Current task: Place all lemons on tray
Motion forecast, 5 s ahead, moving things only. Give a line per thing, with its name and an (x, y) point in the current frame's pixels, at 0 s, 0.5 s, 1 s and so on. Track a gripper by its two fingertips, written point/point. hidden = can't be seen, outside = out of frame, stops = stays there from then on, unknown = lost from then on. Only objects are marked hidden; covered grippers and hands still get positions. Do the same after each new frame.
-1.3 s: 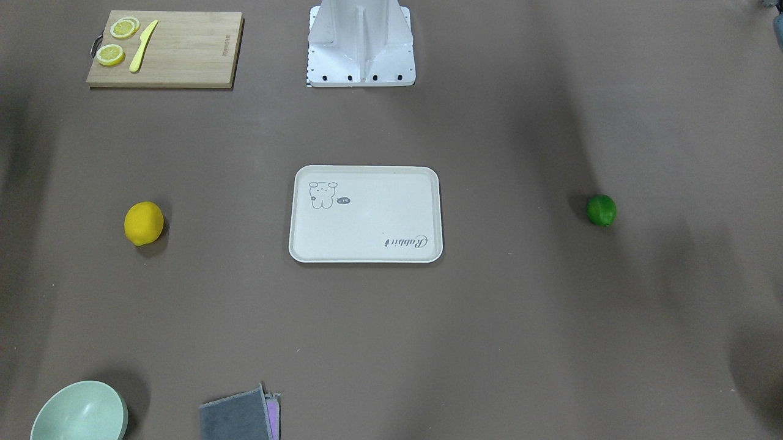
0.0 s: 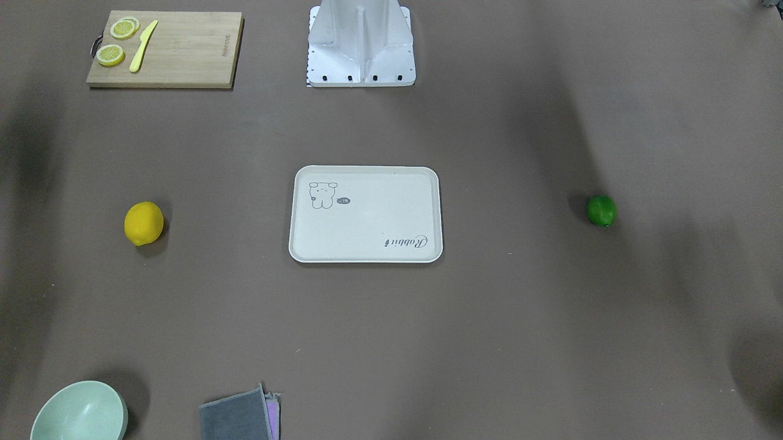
yellow lemon: (144, 222) (144, 222) (144, 222) (144, 222) (144, 222) (144, 222) (145, 223) (148, 224) (173, 224) (222, 223) (272, 222)
green lime: (601, 210) (601, 210) (601, 210) (601, 210) (601, 210) (601, 210) (601, 210) (601, 210) (593, 209) (577, 205) (561, 202)
robot's left gripper: outside outside outside outside (717, 204)/(676, 200) (642, 216)/(603, 212) (625, 214)/(587, 210) (621, 213)/(584, 210) (617, 213)/(584, 211) (604, 206)/(585, 205) (578, 204)/(560, 200)
robot's right gripper: outside (6, 224)/outside (99, 231)/(52, 233) (140, 231)/(95, 235) (154, 228)/(110, 232) (164, 222)/(121, 229) (164, 219)/(124, 226) (161, 220)/(132, 225) (186, 224)/(157, 231) (237, 218)/(208, 226) (286, 214)/(259, 225)

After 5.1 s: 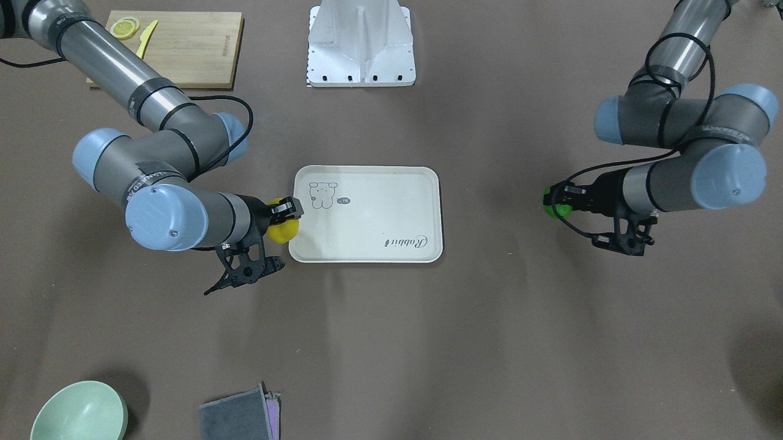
yellow lemon: (281, 221) (311, 209) (311, 211) (310, 214) (313, 211) stops
green lime: (558, 202) (483, 205) (440, 204) (403, 202) (403, 203) stops
robot's left gripper: (564, 206)/(545, 201) (485, 210)/(468, 200) (431, 204)/(413, 193) (410, 208)/(391, 198) (423, 214)/(390, 197) (505, 248)/(466, 237) (613, 248)/(565, 250) (741, 201)/(683, 207) outside/(771, 177) outside outside
robot's right gripper: (295, 213)/(268, 224) (324, 199)/(299, 212) (326, 199)/(299, 210) (319, 209)/(280, 224) (251, 237)/(211, 250) (159, 217)/(123, 227) (92, 197)/(52, 207) outside outside outside outside

